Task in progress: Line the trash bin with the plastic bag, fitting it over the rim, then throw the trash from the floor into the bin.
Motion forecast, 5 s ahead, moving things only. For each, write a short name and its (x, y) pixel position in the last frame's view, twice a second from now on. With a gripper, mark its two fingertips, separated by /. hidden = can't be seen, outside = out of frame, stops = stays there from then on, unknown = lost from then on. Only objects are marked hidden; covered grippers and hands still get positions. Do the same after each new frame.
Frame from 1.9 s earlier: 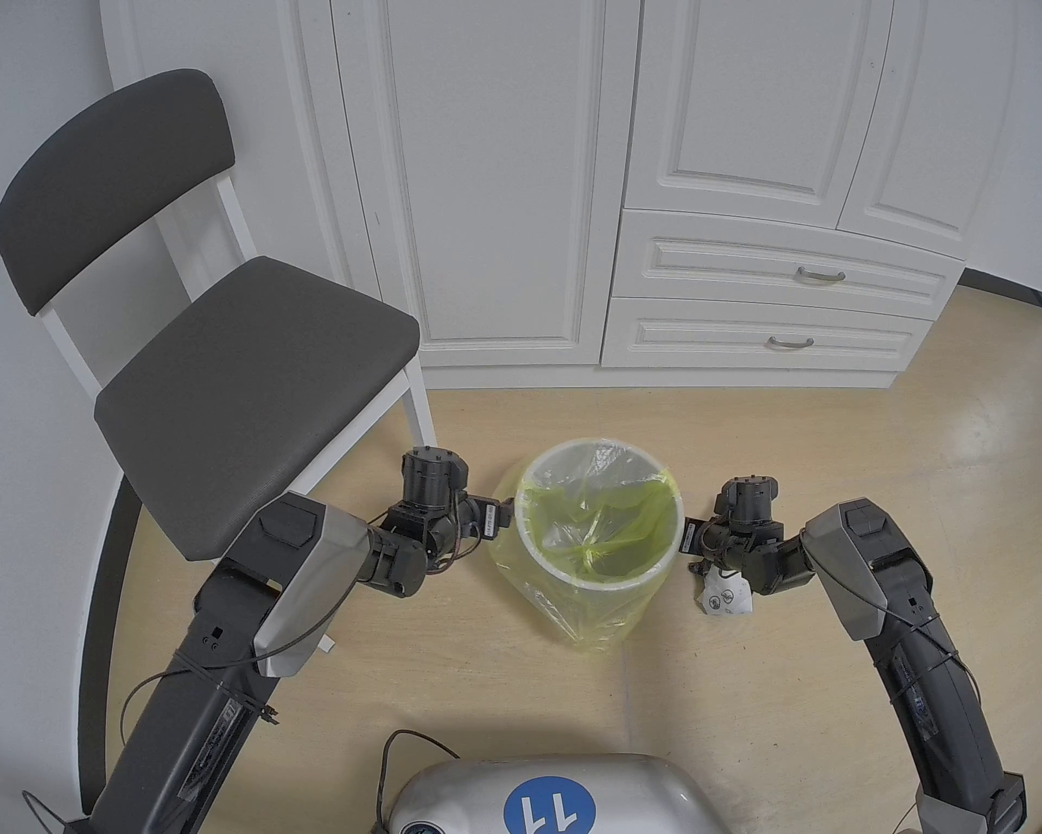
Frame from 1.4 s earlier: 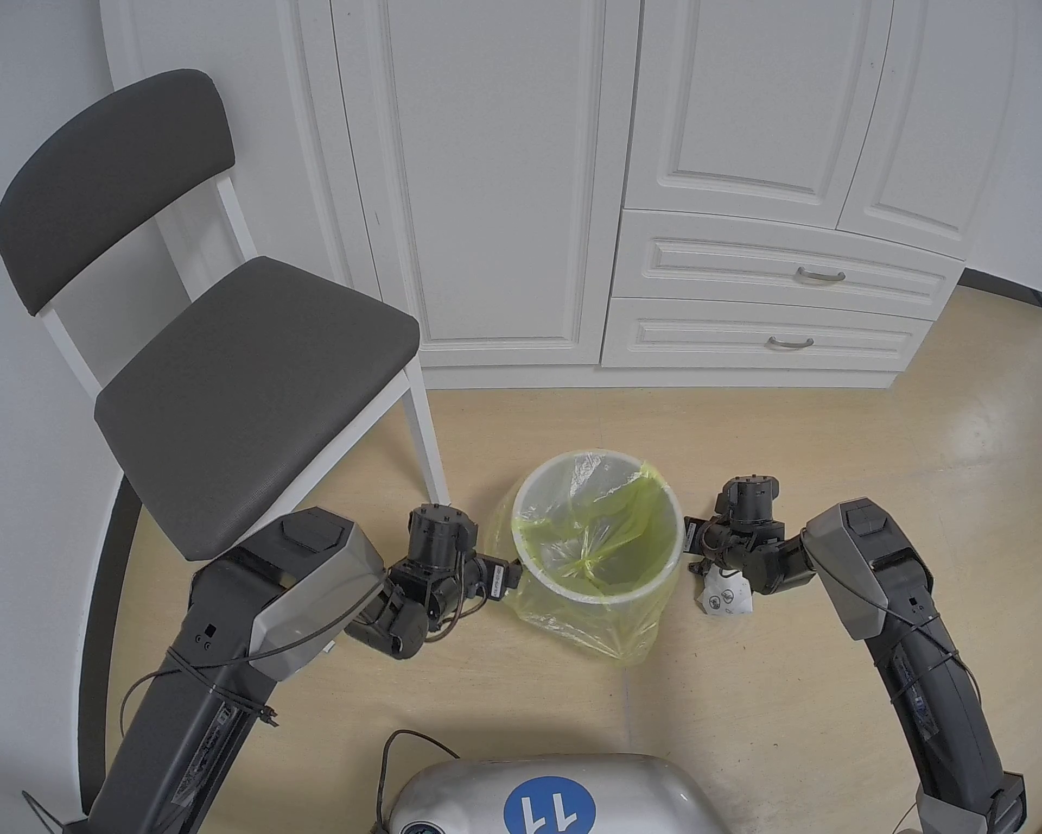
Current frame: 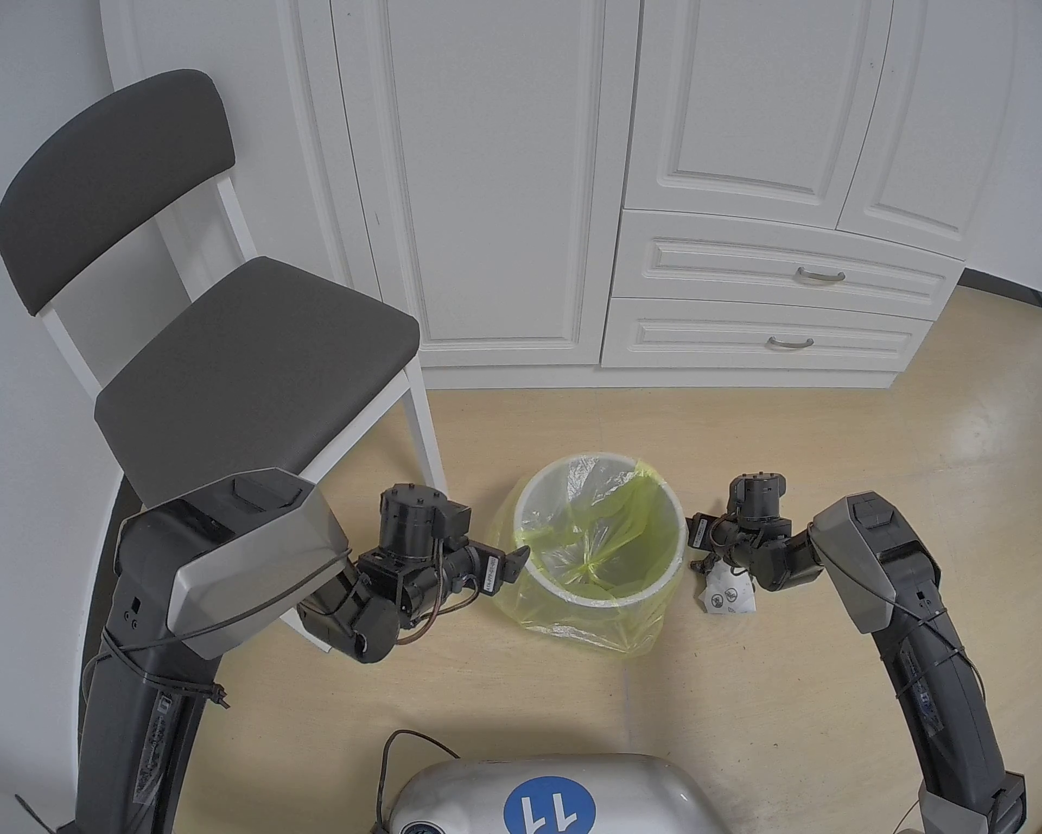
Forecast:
robot's left gripper: (457, 526)/(524, 549) (497, 498)/(561, 524) (475, 492)/(539, 511) (473, 456)/(541, 465) (464, 476)/(536, 488) (422, 526)/(503, 543) (320, 524)/(411, 542) (235, 461)/(334, 483) (160, 442)/(255, 444) (115, 404)/(208, 400) (45, 355)/(137, 352)
robot's right gripper: (675, 521)/(723, 532) (674, 521)/(722, 531) (673, 520)/(722, 530) (673, 520)/(722, 530) (681, 522)/(729, 534) (702, 513)/(747, 532) (733, 507)/(772, 535) (753, 525)/(801, 531) (789, 510)/(840, 498) (769, 479)/(822, 476) (738, 471)/(788, 477)

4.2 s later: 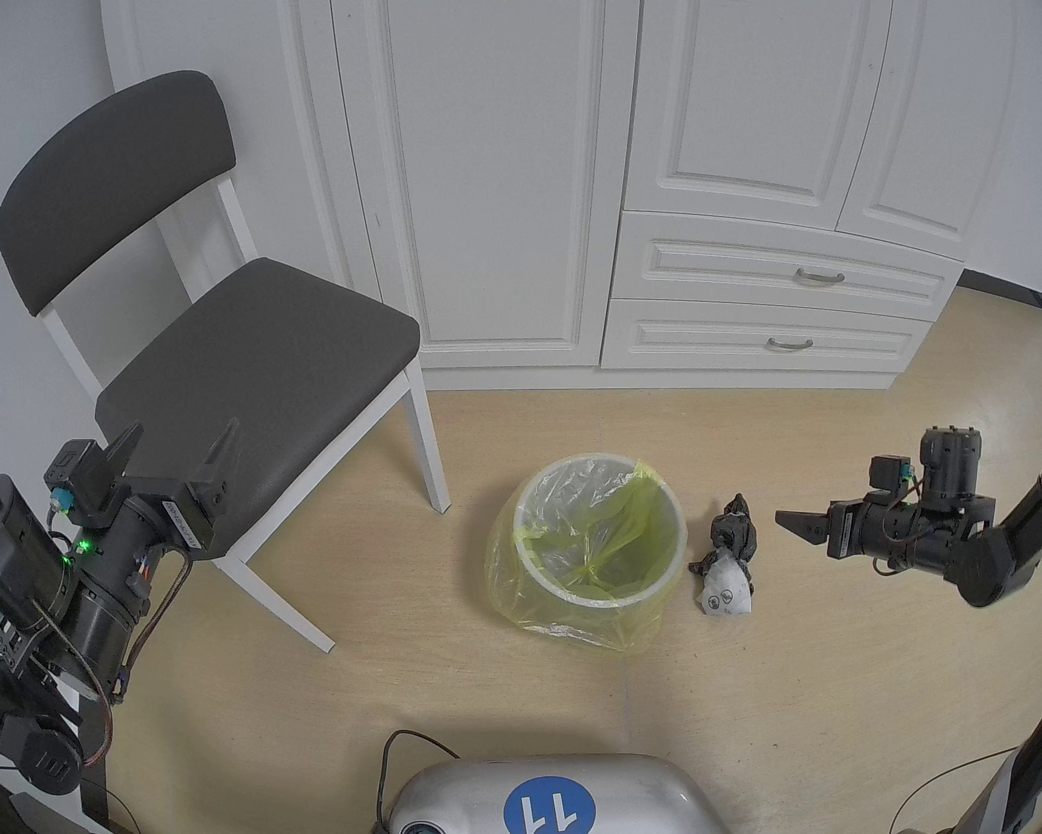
robot's left gripper: (140, 430)/(234, 427) (89, 383)/(184, 381) (22, 344)/(114, 340) outside/(85, 320) outside/(76, 321) outside/(74, 325) outside/(73, 327) outside/(73, 326) outside/(69, 324) outside/(66, 323) outside/(74, 334)
robot's right gripper: (779, 516)/(832, 506) (758, 458)/(811, 459) (731, 506)/(778, 514) (711, 530)/(758, 538) (706, 543)/(754, 547) (705, 562)/(753, 562) (728, 568)/(732, 568) (748, 591)/(750, 590) (753, 538)/(755, 536) (768, 484)/(772, 481) (709, 520)/(758, 509)

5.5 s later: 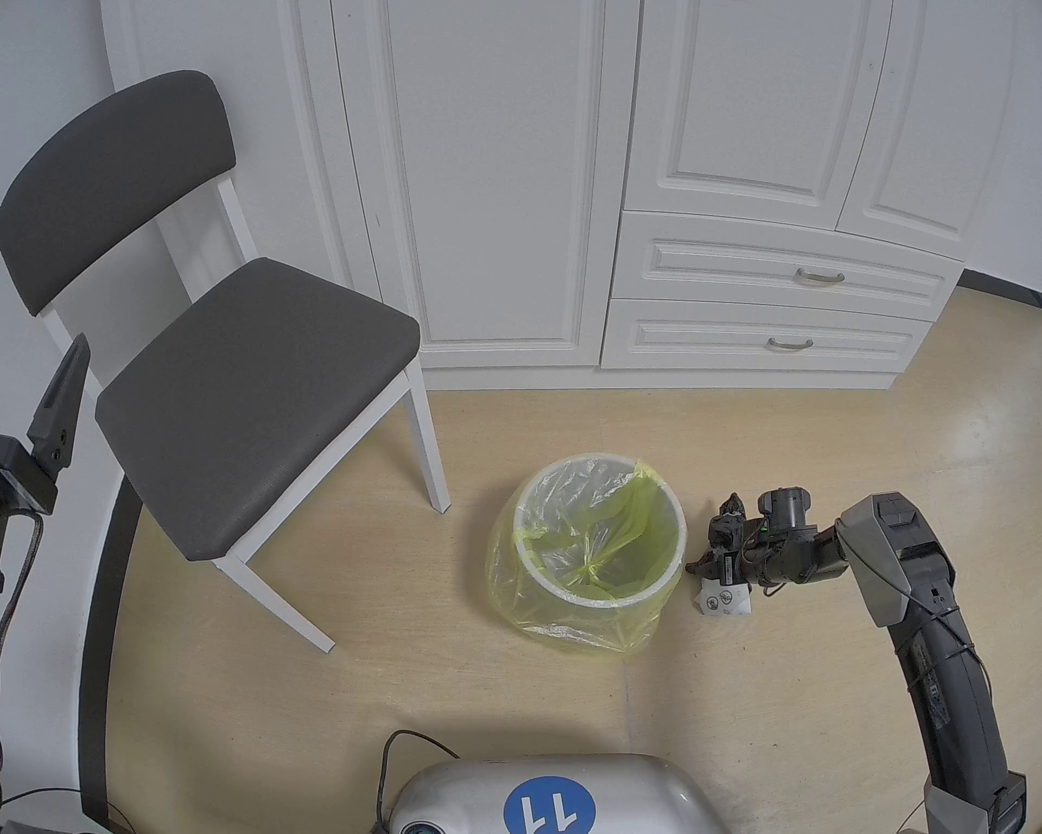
crumpled black and white trash: (725, 560) (720, 562) (716, 564) (726, 541) (733, 479) (702, 397) (653, 399) (597, 466) (596, 479) stops
robot's right gripper: (700, 571)/(747, 564) (707, 591)/(753, 584) (729, 591)/(732, 591) (739, 571)/(742, 570) (752, 515)/(755, 515) (750, 433)/(753, 432) (654, 447)/(657, 445) (618, 526)/(622, 524) (614, 547)/(617, 545) (607, 517)/(610, 516) (606, 525)/(609, 523)

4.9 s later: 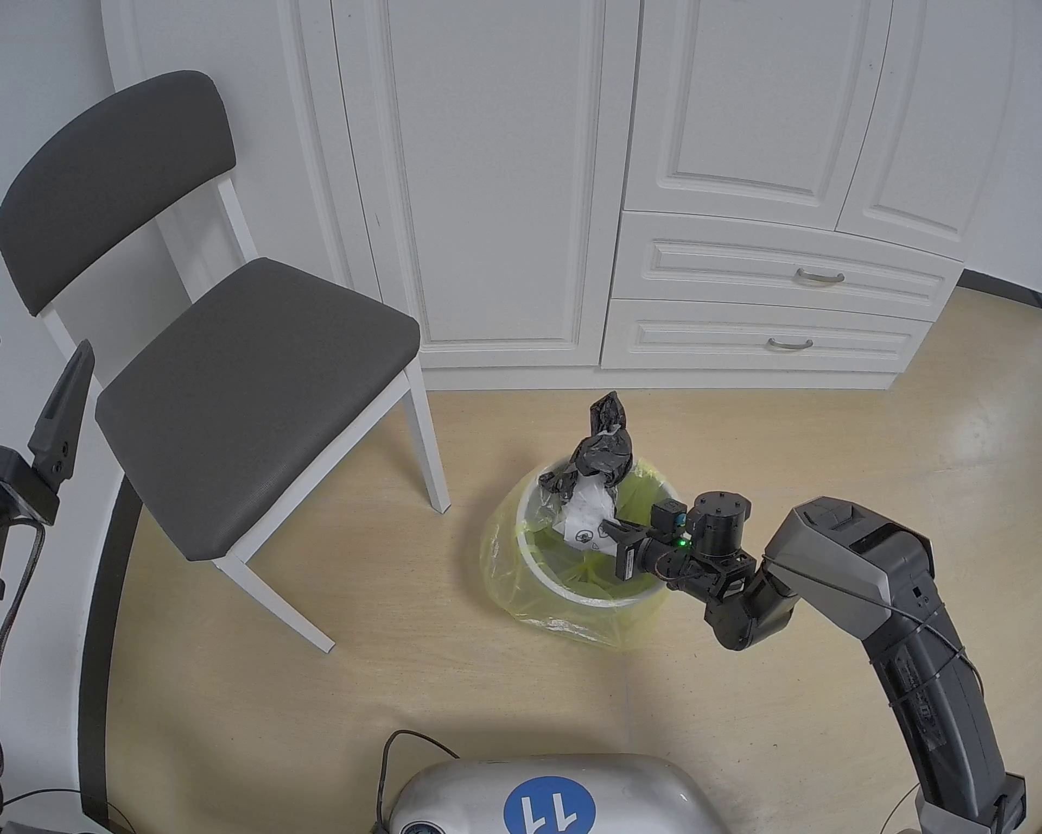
crumpled black and white trash: (593, 479) (597, 466) (614, 479) (598, 495) (583, 511) (582, 538) (581, 549) stops
robot's right gripper: (605, 524)/(608, 523) (614, 515)/(617, 514) (628, 527)/(630, 526) (618, 543)/(621, 541) (602, 553)/(633, 534) (593, 558)/(640, 529) (588, 549)/(636, 519) (597, 528)/(646, 499) (625, 512)/(681, 490) (657, 468)/(721, 449) (705, 464)/(770, 447)

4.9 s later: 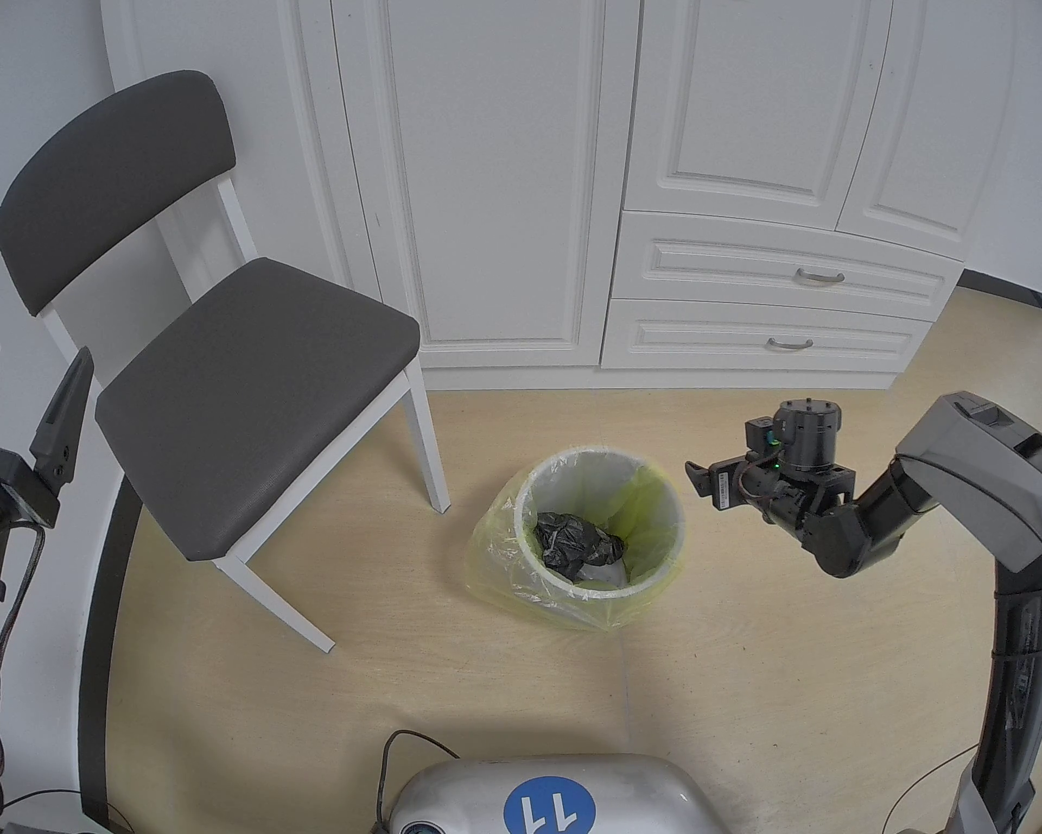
robot's left gripper: outside/(83, 357) outside/(70, 382) outside/(65, 391) outside/(63, 389) outside/(65, 412) outside/(46, 476) outside outside outside outside outside/(60, 696)
robot's right gripper: (691, 466)/(756, 448) (757, 463)/(824, 448) (824, 480)/(891, 469) (867, 500)/(931, 491) (914, 491)/(975, 484) (974, 450)/(1028, 450) (1030, 523)/outside outside outside outside (996, 682)/outside

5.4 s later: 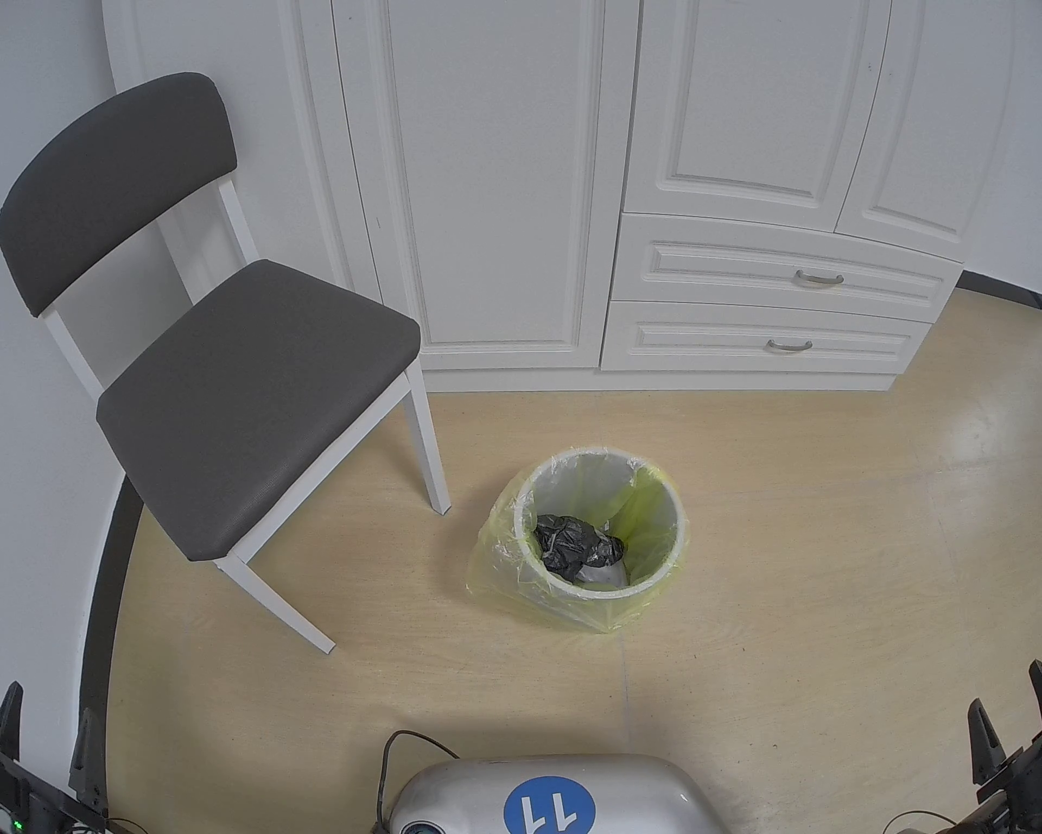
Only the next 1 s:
robot's left gripper: (21, 689)/(91, 715) (20, 688)/(93, 717) (48, 702)/(124, 742)

